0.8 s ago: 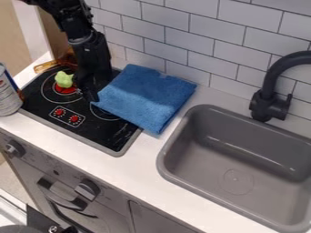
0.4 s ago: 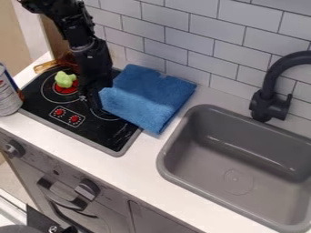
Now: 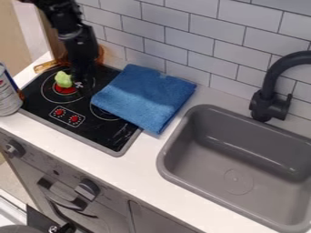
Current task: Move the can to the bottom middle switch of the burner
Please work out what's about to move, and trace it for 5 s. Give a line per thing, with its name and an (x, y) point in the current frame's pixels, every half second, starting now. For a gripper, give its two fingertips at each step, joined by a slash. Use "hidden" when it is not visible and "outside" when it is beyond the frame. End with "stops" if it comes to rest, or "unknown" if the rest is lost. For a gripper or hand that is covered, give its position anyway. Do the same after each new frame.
white and blue labelled can: (4, 90) (4, 90) (4, 90) (4, 90) (4, 90) (4, 90) (4, 90) (3, 91) (5, 90) (9, 92) (16, 96)
black robot gripper: (88, 96)/(79, 92) (55, 79)/(43, 73) (42, 53)/(22, 46) (18, 48)/(4, 40) (13, 55)/(0, 50) (10, 59)/(0, 58) (1, 71)/(0, 74) (0, 77)/(0, 85) (2, 72)/(0, 82) (3, 73)/(0, 84) (7, 81)/(0, 93)

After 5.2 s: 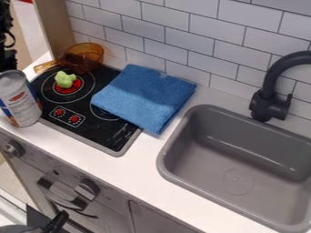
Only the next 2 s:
white and blue labelled can: (19, 98) (27, 101) (32, 108) (34, 114) (34, 114)
black robot gripper: (11, 85)/(0, 96) (25, 87)/(4, 99) (42, 84)/(17, 96) (58, 76)/(32, 89) (69, 70)/(41, 82)

